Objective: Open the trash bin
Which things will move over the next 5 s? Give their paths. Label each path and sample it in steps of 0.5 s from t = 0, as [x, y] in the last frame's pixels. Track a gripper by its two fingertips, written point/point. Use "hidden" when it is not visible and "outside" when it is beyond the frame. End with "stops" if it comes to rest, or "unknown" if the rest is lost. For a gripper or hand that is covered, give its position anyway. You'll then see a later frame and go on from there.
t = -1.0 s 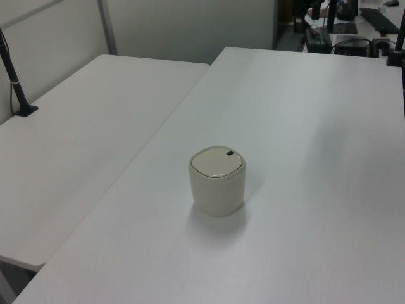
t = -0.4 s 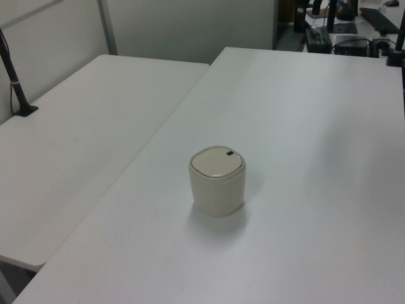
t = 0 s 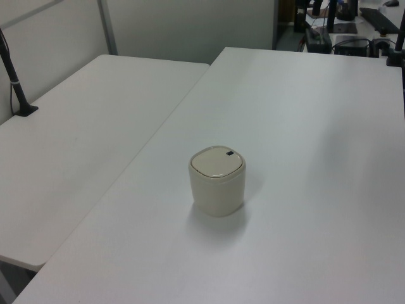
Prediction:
gripper: [315, 16]/[302, 22] [314, 19]/[301, 25] [306, 32]/[300, 36] [302, 38]/[301, 38] [289, 56]/[289, 56] [273, 89]/[273, 89] [249, 123]/[250, 123] [232, 139]/[233, 139] [225, 158]/[226, 158] [224, 159]/[224, 159] [230, 121]/[230, 122]

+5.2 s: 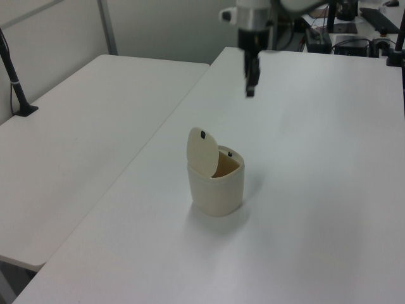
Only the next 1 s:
gripper: [246, 97]/[247, 100] [290, 45]/[287, 54] [302, 36]/[293, 47]

